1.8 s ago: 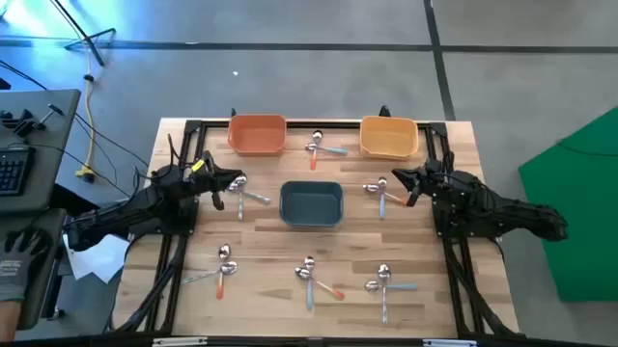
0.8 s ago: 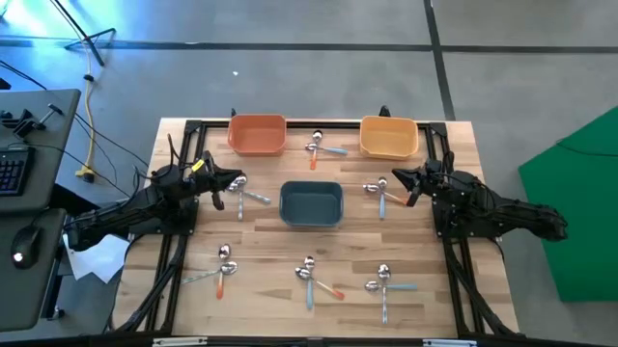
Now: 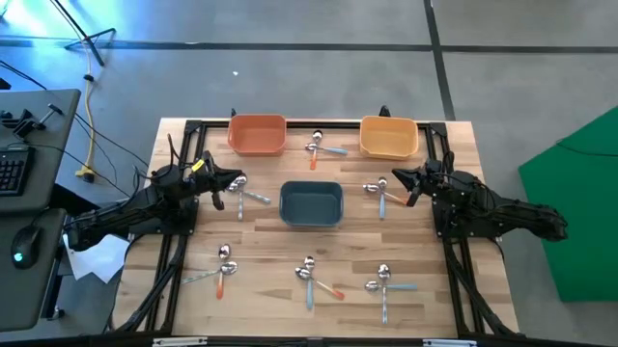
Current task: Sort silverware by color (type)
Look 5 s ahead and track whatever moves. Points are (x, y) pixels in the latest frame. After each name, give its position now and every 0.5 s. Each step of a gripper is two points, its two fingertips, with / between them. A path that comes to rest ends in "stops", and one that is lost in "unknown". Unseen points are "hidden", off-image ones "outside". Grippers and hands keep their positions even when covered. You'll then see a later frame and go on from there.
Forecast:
robot's right gripper: (393, 170)/(393, 170) (393, 170)/(393, 170) (393, 169)/(393, 169) (394, 167)/(394, 167) (394, 170)/(394, 169) (386, 172)/(388, 168) (381, 175)/(381, 175) (384, 191)/(386, 187) (386, 194)/(388, 189) stops

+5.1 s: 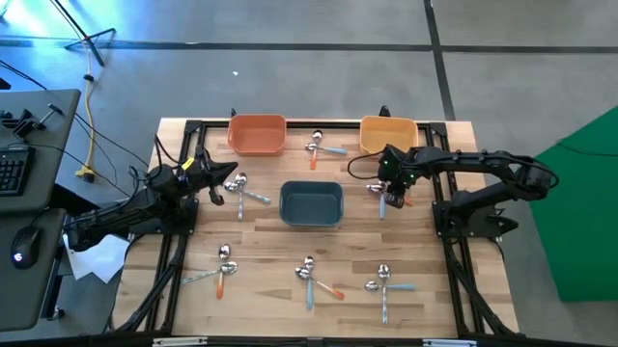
orange-handled spoon: (389, 195) (389, 195) (389, 194) (356, 196) (323, 199) (320, 199) (321, 207) (320, 219) stops
robot's left gripper: (238, 164)/(238, 164) (238, 164)/(238, 164) (238, 164)/(238, 164) (238, 164)/(238, 164) (237, 163)/(237, 163) (239, 164)/(239, 164) (240, 167)/(240, 168) (245, 173)/(245, 173) (256, 178)/(256, 178) (260, 184)/(260, 184) (258, 191)/(256, 197)
robot's right gripper: (389, 192)/(391, 186) (390, 198)/(392, 190) (391, 195)/(391, 194) (365, 183)/(365, 182) (319, 199)/(319, 199) (318, 202)/(318, 201) (315, 201)/(316, 197) (317, 191)/(317, 191) (337, 184)/(337, 184) (347, 169)/(347, 168) (343, 177)/(343, 177)

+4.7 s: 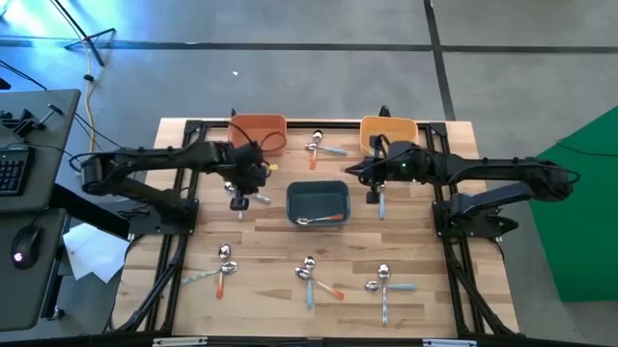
spoon with patterned handle: (247, 193) (247, 193) (247, 193) (245, 190) (251, 178) (282, 153) (302, 145) (310, 144) (316, 141) (339, 126) (367, 116)
robot's left gripper: (257, 192)/(256, 193) (260, 191)/(257, 200) (258, 196)/(256, 202) (254, 199)/(254, 199) (265, 178)/(265, 178) (287, 144)/(287, 144) (303, 136)/(304, 136) (309, 138)/(309, 138) (309, 136)/(309, 136) (306, 135)/(309, 143) (296, 148)/(299, 157)
robot's right gripper: (346, 170)/(346, 170) (340, 177)/(340, 177) (331, 169)/(331, 169) (336, 150)/(336, 150) (341, 147)/(341, 147) (337, 157)/(338, 156) (320, 169)/(325, 158) (313, 165)/(319, 154) (318, 157)/(319, 156) (329, 151)/(329, 150) (387, 142)/(387, 142)

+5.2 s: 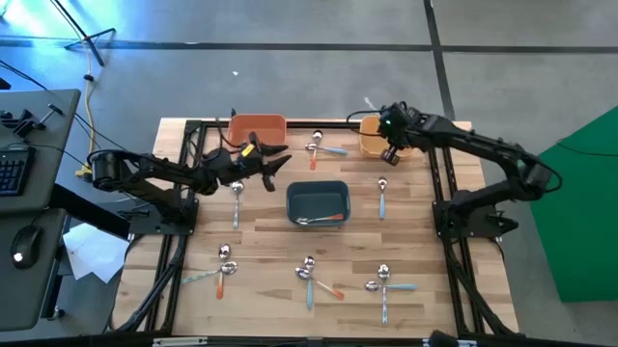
spoon with patterned handle: (382, 115) (386, 135) (386, 141) stops
robot's left gripper: (288, 147)/(291, 155) (280, 147)/(283, 155) (282, 152)/(284, 160) (282, 153)/(284, 161) (285, 163)/(286, 171) (286, 178)/(286, 178) (274, 197)/(274, 197) (262, 221)/(262, 221) (281, 233)/(281, 233) (286, 226)/(286, 226) (286, 222)/(286, 222)
robot's right gripper: (393, 138)/(393, 138) (406, 145)/(406, 145) (403, 144)/(403, 144) (401, 146)/(402, 146) (408, 143)/(409, 139) (379, 142)/(379, 142) (362, 167)/(362, 167) (360, 190)/(360, 190) (374, 224)/(374, 222) (399, 284)/(400, 273) (401, 291)/(402, 283)

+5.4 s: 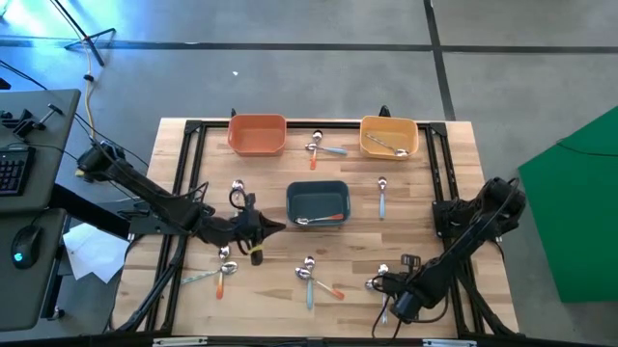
blue-handled spoon: (390, 285) (388, 280) (359, 248) (325, 222) (322, 221) (322, 220) hidden hidden (254, 129) (258, 132) (261, 136)
robot's left gripper: (286, 225)/(286, 226) (285, 217)/(285, 217) (290, 219)/(290, 220) (311, 210)/(312, 221) (330, 207)/(330, 220) (329, 213)/(329, 214) (292, 170)/(292, 170) (260, 121)/(260, 122) (260, 126)/(260, 126) (266, 131)/(266, 131) (267, 131)/(268, 133)
robot's right gripper: (402, 292)/(402, 290) (398, 285)/(399, 283) (354, 247)/(354, 244) (327, 218)/(327, 216) (324, 218)/(324, 215) (324, 218)/(324, 214) (329, 209)/(330, 197) (330, 207)/(330, 206) stops

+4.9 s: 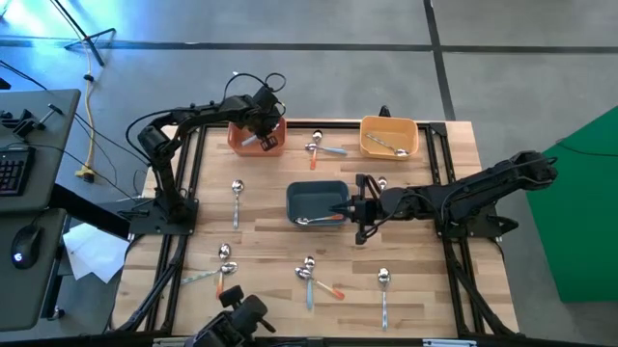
blue-handled spoon: (326, 149) (326, 149) (326, 149) (326, 149) (326, 149) (326, 149) (319, 145) (313, 140) (306, 138) (299, 148) (296, 156)
robot's left gripper: (266, 131)/(266, 132) (268, 129)/(270, 133) (277, 123)/(278, 124) (280, 139)/(280, 140) (281, 143)/(281, 144) (282, 146)/(282, 146) (282, 146)/(282, 147) (282, 146)/(282, 147) (284, 148)/(286, 155) (300, 142)/(302, 152) (300, 142)/(301, 151)
robot's right gripper: (330, 208)/(330, 208) (329, 201)/(329, 201) (336, 192)/(336, 192) (341, 171)/(341, 171) (341, 142)/(342, 139) (335, 151)/(337, 142) (335, 153)/(336, 148) (331, 142)/(332, 140) (310, 145)/(310, 144) (298, 156)/(298, 154) (296, 159)/(296, 157)

